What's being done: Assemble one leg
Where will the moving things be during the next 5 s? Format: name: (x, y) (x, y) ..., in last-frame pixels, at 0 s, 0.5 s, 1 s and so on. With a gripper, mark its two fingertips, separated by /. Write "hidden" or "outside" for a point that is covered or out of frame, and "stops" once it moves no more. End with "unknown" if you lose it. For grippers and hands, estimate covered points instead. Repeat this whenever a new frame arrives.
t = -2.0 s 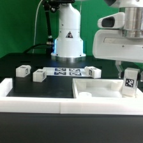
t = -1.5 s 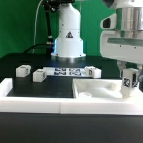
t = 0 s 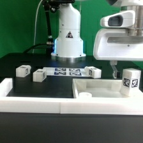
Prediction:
gripper: (120, 78)/outside (123, 78)/outside (129, 78)/(139, 78) (128, 78)/(139, 78) (126, 78)/(138, 79) (126, 77)/(136, 80) (124, 77)/(138, 81) (119, 77)/outside (119, 78)/outside (120, 79)/outside (125, 79)/(138, 79)

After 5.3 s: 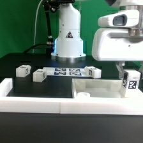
gripper: (126, 79)/(137, 79) (126, 79)/(138, 80) (126, 79)/(137, 81) (126, 79)/(135, 81) (120, 78)/(142, 82) (118, 79)/outside (118, 80)/outside (119, 80)/(141, 80) (125, 80)/(135, 80) (125, 79)/(137, 80) (125, 79)/(137, 81)

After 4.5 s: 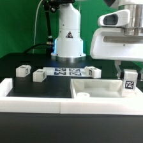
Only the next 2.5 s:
gripper: (125, 79)/(137, 80) (125, 79)/(137, 81) (126, 79)/(134, 81) (128, 78)/(132, 81) (130, 79)/(132, 81) (128, 77)/(134, 84)

